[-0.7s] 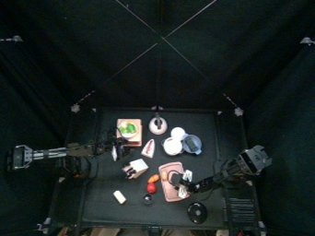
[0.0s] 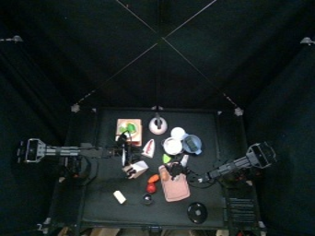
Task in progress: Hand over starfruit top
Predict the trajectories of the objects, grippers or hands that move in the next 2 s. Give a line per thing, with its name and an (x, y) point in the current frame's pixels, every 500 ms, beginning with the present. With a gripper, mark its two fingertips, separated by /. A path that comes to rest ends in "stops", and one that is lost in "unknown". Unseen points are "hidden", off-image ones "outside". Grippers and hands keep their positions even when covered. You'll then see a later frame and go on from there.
robot's left gripper: (142, 151)/(143, 159) (152, 152)/(153, 160) (159, 153)/(159, 161) stops

